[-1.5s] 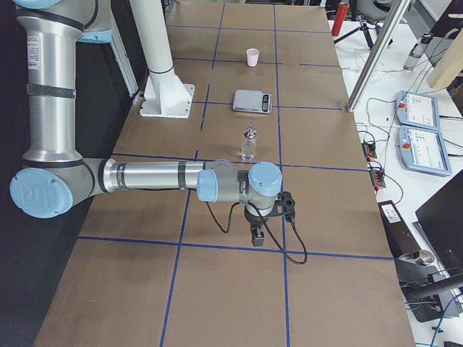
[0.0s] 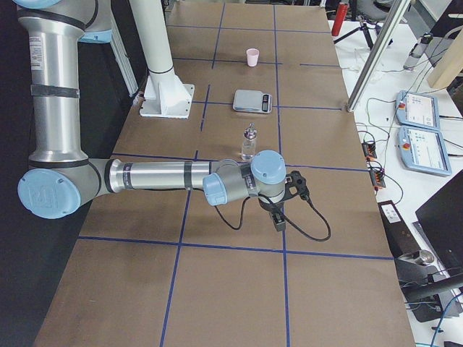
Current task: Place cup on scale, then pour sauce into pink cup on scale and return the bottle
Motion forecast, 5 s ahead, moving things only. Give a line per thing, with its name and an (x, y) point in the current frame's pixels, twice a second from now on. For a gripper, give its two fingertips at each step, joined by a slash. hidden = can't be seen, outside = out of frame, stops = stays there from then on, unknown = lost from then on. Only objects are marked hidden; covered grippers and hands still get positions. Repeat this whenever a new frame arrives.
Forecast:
pink cup: (252, 57) (252, 57) (252, 57) (252, 57) (252, 57) (252, 57) (252, 57) (253, 59) (254, 62) (254, 71) (254, 82)
robot's left gripper: outside outside outside (271, 14)/(268, 19) (259, 37)/(259, 41) (253, 48)/(254, 51) (253, 50)/(253, 53) (252, 53)/(252, 54) (254, 56)/(254, 56) (255, 69)/(255, 69) (255, 78)/(255, 79)
robot's right gripper: (272, 199)/(282, 222) (280, 187)/(290, 210) (282, 183)/(292, 206) stops

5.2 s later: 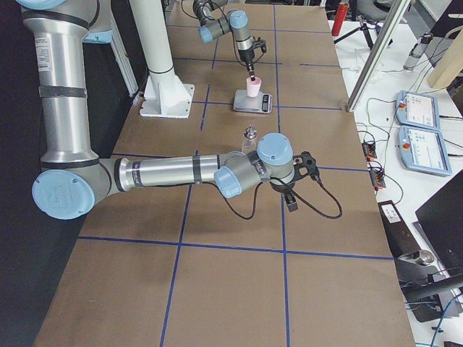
robot's left gripper: (253, 82)/(253, 83) (252, 86)/(252, 87) (251, 76)/(251, 84) (255, 48)/(251, 56) (273, 13)/(266, 22) outside outside outside stops
robot's right gripper: (281, 183)/(291, 206) (281, 184)/(291, 206) (281, 183)/(291, 205) (282, 159)/(291, 181) (274, 126)/(279, 147) (261, 103)/(264, 122) (241, 103)/(243, 120) (227, 110)/(227, 125) (226, 119)/(228, 133) (234, 127)/(236, 140) (241, 132)/(243, 147)

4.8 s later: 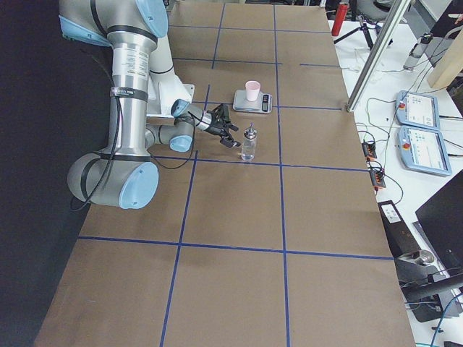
clear glass sauce bottle with metal spout: (249, 144) (249, 144) (249, 144) (250, 143) (252, 142) (256, 135) (263, 126) (261, 113) (259, 100) (262, 97) (265, 95)
robot's right gripper: (238, 131)/(240, 145) (247, 132)/(249, 146) (252, 133)/(254, 147) (253, 135)/(255, 148) (257, 135)/(258, 145) (262, 129)/(265, 136) (267, 117)/(271, 123) (269, 105)/(273, 108) (261, 96)/(265, 93) (262, 95)/(265, 87) (267, 94)/(271, 85)

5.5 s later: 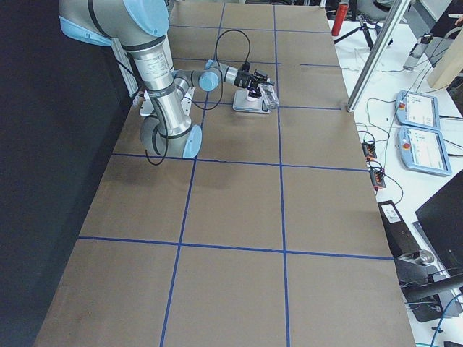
clear glass sauce bottle with metal spout: (268, 94) (267, 93) (266, 92) (265, 91) (265, 91) (265, 91) (265, 91) (265, 91) (264, 96) (261, 94) (258, 90)
robot's right gripper: (271, 96)/(274, 85) (269, 94)/(271, 83) (268, 95)/(270, 83) (268, 94)/(270, 83) (268, 94)/(270, 83) (268, 94)/(270, 83) (268, 95)/(270, 83) (268, 94)/(270, 82) (267, 94)/(270, 86) (264, 84)/(268, 82) (261, 74)/(266, 77)

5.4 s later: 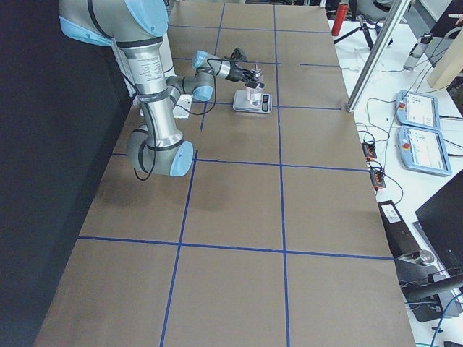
clear glass sauce bottle with metal spout: (255, 87) (253, 104) (250, 122) (247, 139) (247, 144) stops
robot's right gripper: (260, 80)/(264, 86) (260, 104)/(262, 112) (257, 122)/(257, 132) (255, 132)/(255, 142) (255, 137)/(255, 147) (255, 138)/(255, 149) (254, 135)/(254, 149) (250, 133)/(251, 147) (240, 135)/(241, 148) (237, 141)/(238, 154) (238, 152)/(241, 165)

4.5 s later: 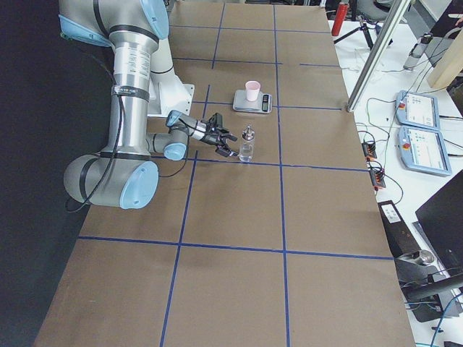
robot's right gripper: (237, 141)/(238, 155) (239, 153)/(241, 166) (251, 169)/(257, 182) (261, 180)/(271, 197) (277, 175)/(287, 195) (259, 195)/(262, 219) (241, 209)/(240, 234) (240, 206)/(239, 230) (238, 207)/(237, 232) stops

